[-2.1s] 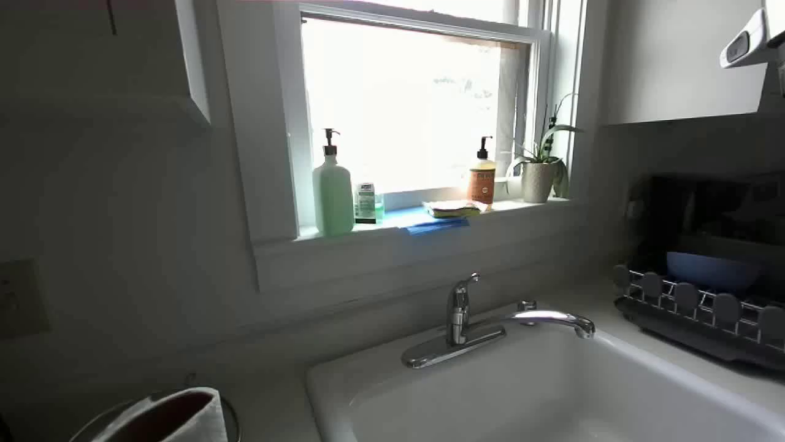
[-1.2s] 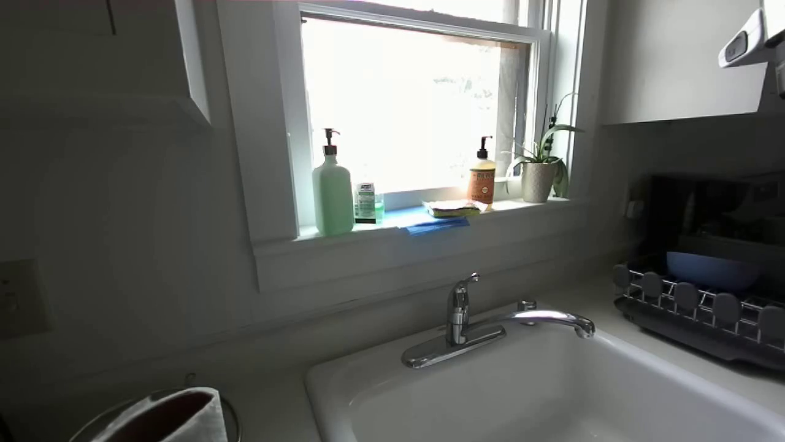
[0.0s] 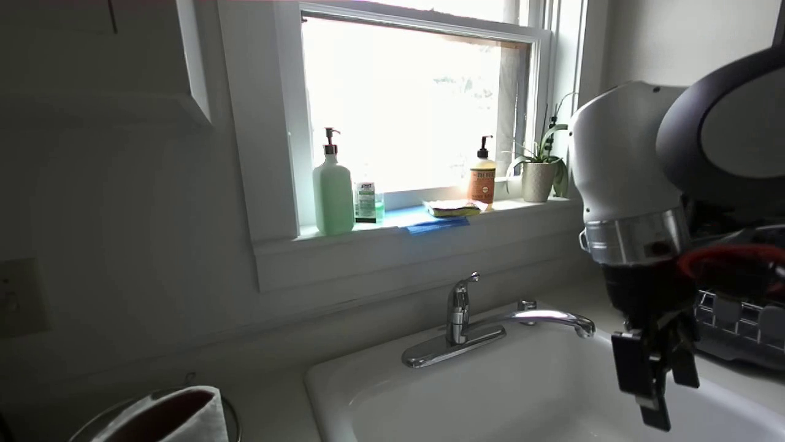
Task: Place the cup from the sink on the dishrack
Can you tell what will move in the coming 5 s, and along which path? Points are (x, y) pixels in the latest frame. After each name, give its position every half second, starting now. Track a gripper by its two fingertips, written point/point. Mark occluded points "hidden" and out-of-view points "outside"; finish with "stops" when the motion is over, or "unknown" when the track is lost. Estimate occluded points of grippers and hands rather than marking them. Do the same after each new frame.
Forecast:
gripper: (686, 385)/(658, 423) outside outside outside outside outside outside outside (617, 402)/(595, 432) (685, 331)/(662, 357) (687, 332)/(665, 359)

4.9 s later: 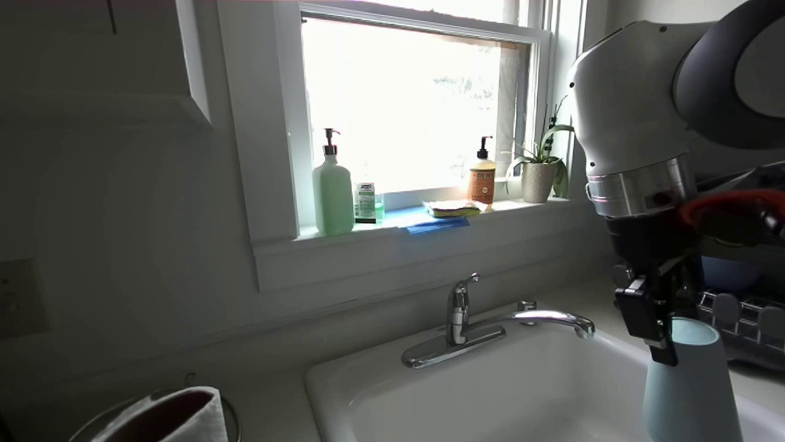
light blue cup: (692, 389) (718, 349) (745, 310) (776, 276) (784, 279) (779, 286) (779, 298) (778, 306) (776, 314) (776, 318) (775, 320)
gripper: (688, 332)/(665, 359) (697, 303)/(679, 333) (738, 257)/(718, 284) (773, 226)/(758, 250) outside outside/(775, 257) outside/(770, 270) (784, 267)/(767, 284) (782, 271)/(764, 288) (784, 267)/(759, 291) (777, 262)/(752, 286)

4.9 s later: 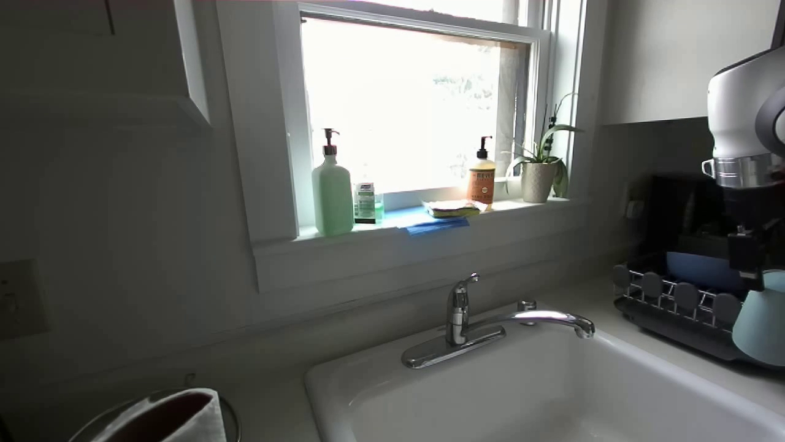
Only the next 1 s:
gripper: (779, 264)/(755, 288) (764, 254)/(741, 278) (762, 230)/(732, 252)

